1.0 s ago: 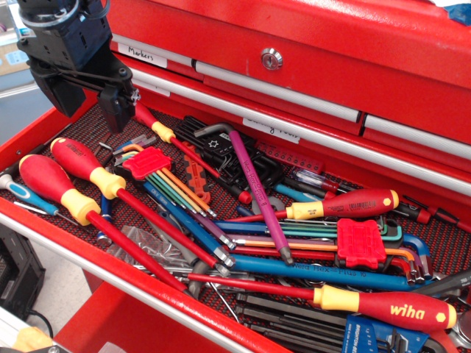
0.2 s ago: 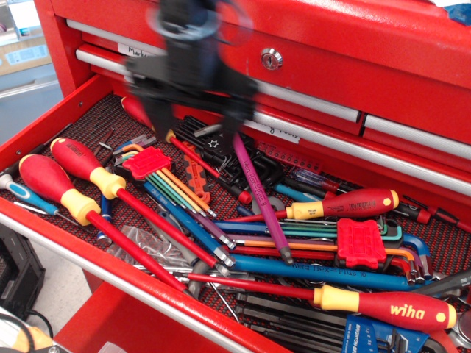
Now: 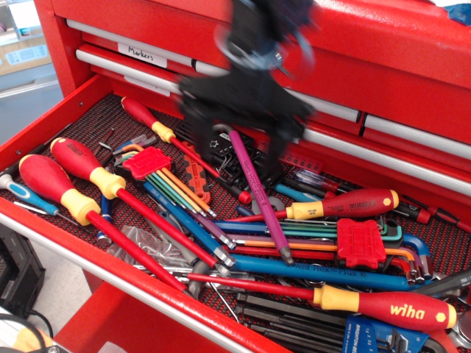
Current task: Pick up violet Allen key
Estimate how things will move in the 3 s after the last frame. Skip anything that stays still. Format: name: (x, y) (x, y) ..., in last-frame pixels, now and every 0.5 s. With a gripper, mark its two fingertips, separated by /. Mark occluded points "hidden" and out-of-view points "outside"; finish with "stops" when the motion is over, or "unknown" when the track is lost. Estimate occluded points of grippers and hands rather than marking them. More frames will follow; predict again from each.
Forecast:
violet Allen key: (254, 186) (254, 186) (254, 186) (254, 186) (252, 188) (237, 182) (223, 177)
black gripper: (205, 157)/(269, 169) (220, 172)/(279, 181) (236, 186)/(290, 193) (228, 200)/(280, 204) (232, 214)/(275, 213) (222, 204)/(255, 206) (212, 194)/(235, 199)

